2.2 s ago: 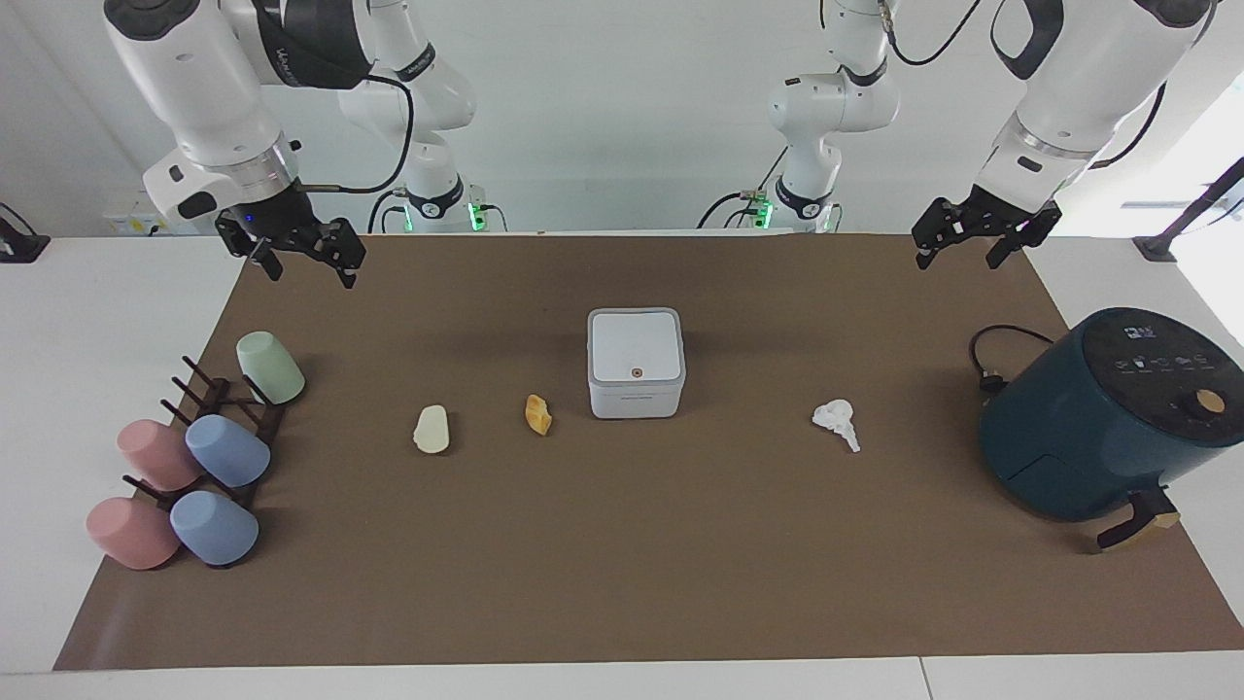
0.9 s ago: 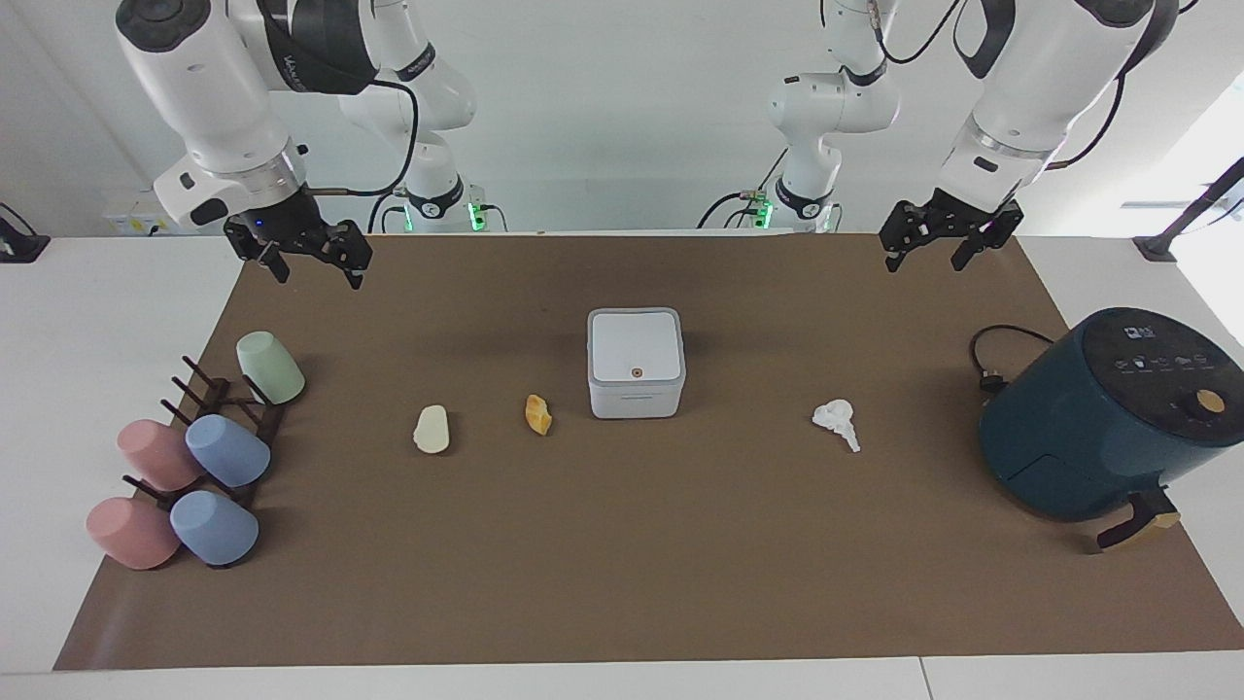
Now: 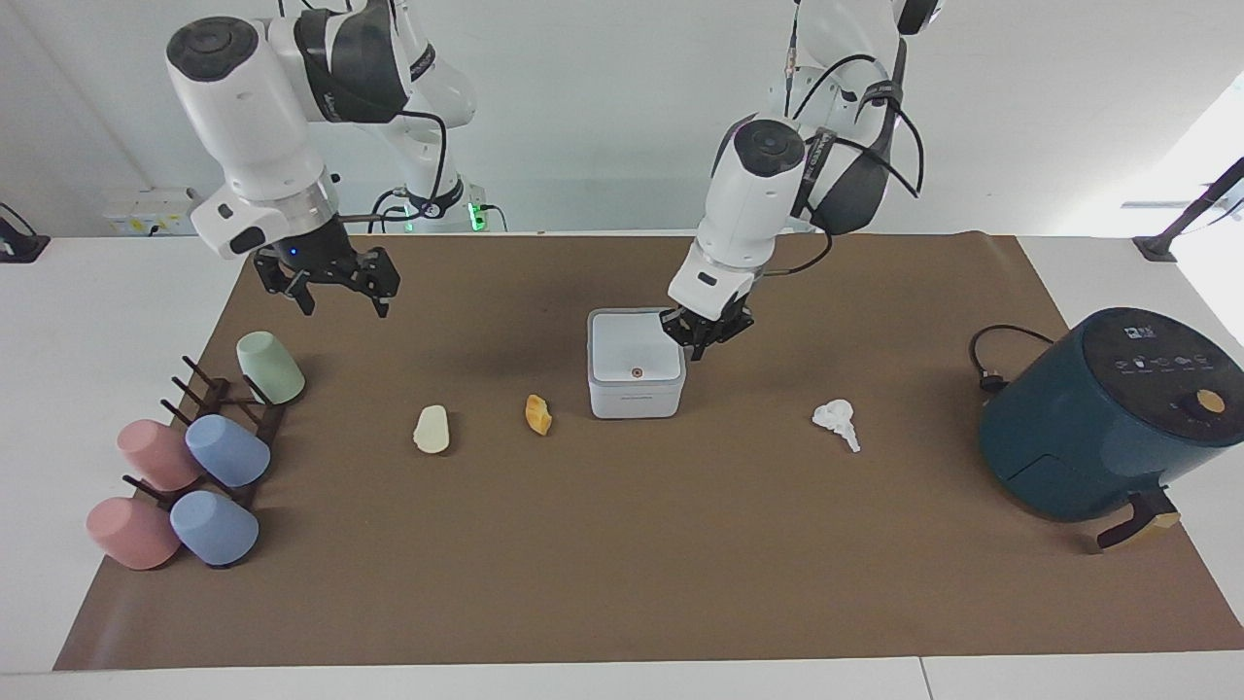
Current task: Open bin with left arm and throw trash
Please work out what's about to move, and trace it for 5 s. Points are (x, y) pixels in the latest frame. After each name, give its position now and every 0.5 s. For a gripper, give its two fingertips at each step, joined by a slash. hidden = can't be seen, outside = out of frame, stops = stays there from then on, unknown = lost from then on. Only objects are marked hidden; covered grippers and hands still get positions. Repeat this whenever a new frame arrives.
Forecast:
cream food scrap: (432, 430) (432, 430) (432, 430) (432, 430) (432, 433) (436, 429) (471, 387) (558, 361) (623, 341) (642, 338) (655, 346)
robot's left gripper: (694, 358)/(694, 358) (659, 380)/(659, 380) (643, 377)/(644, 377) (638, 376)/(639, 376) (636, 377)/(637, 377) (652, 365)/(653, 365) (787, 359)/(798, 358) (827, 401)/(870, 393) (828, 417)/(865, 406) (828, 420)/(847, 414) (839, 423)/(844, 422)
robot's right gripper: (313, 308)/(381, 311) (369, 399)/(431, 397) (399, 424)/(454, 421) (408, 430)/(461, 423) (429, 432)/(445, 429) (437, 423)/(443, 422) (472, 378)/(478, 378) (578, 353)/(584, 353) (629, 330)/(635, 329) (613, 325)/(654, 324) (578, 340)/(634, 334)

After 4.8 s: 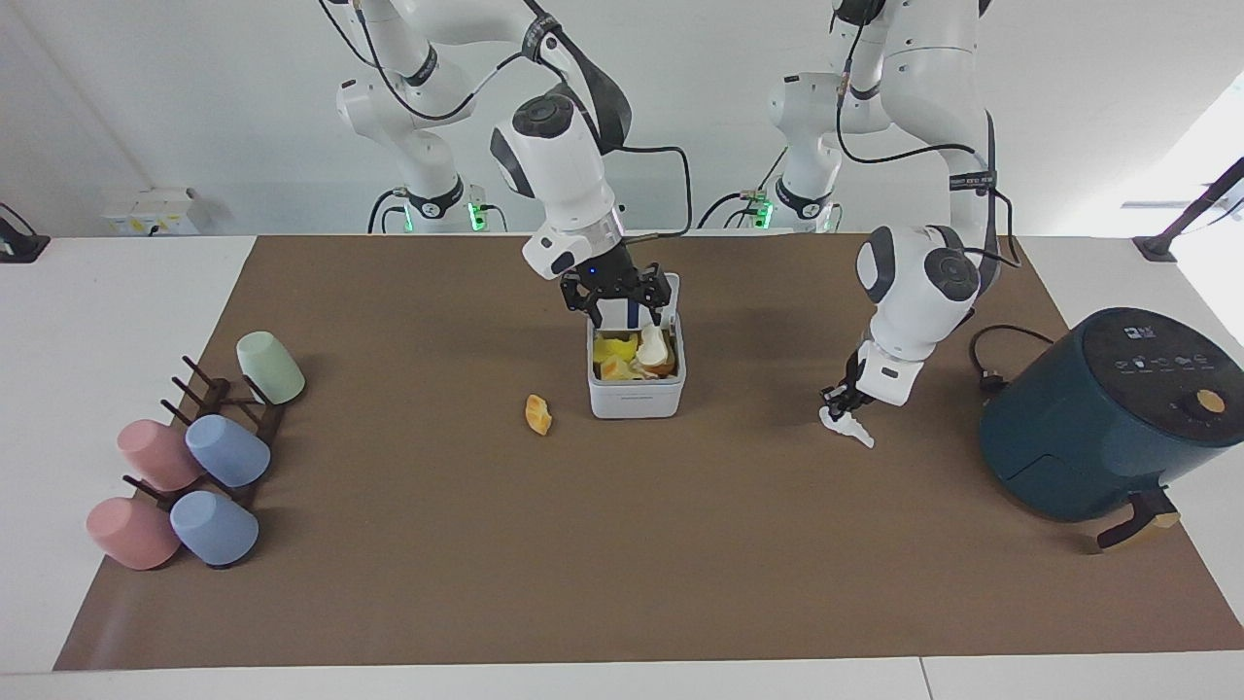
orange food scrap: (538, 414) (538, 414) (538, 414) (538, 414) (537, 403) (543, 352) (582, 337) (618, 338) (610, 348) stops
crumpled white tissue: (844, 422) (836, 408) (710, 375) (647, 362) stops
robot's left gripper: (836, 421)/(841, 419) (842, 411)/(846, 410) (693, 369)/(698, 368) (636, 356)/(641, 356) (636, 358)/(642, 358) (619, 354)/(662, 352) (647, 349)/(700, 345) (804, 344)/(860, 340) (883, 283)/(946, 283) (887, 279)/(950, 278) (913, 265)/(976, 260)
robot's right gripper: (599, 327)/(653, 324) (517, 384)/(573, 372) (510, 415)/(558, 392) (528, 416)/(546, 406) (533, 397)/(537, 396) (543, 342)/(548, 341) (588, 326)/(593, 326) (623, 328)/(627, 328) (607, 331)/(643, 329) (555, 338)/(612, 338) (478, 363)/(538, 361)

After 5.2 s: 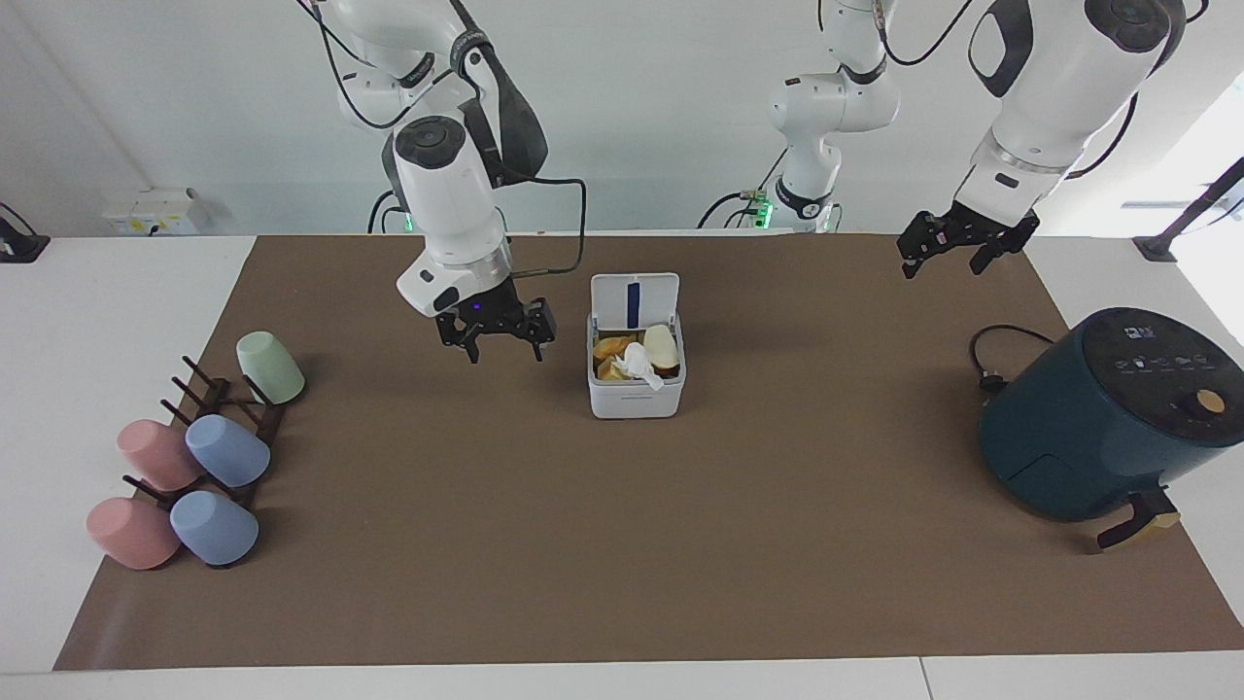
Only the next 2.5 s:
robot's right gripper: (479, 359)/(539, 357) (477, 357)/(537, 355) (453, 353)/(514, 352) (315, 322)/(383, 321) (262, 258)/(331, 260) (262, 261)/(331, 263)

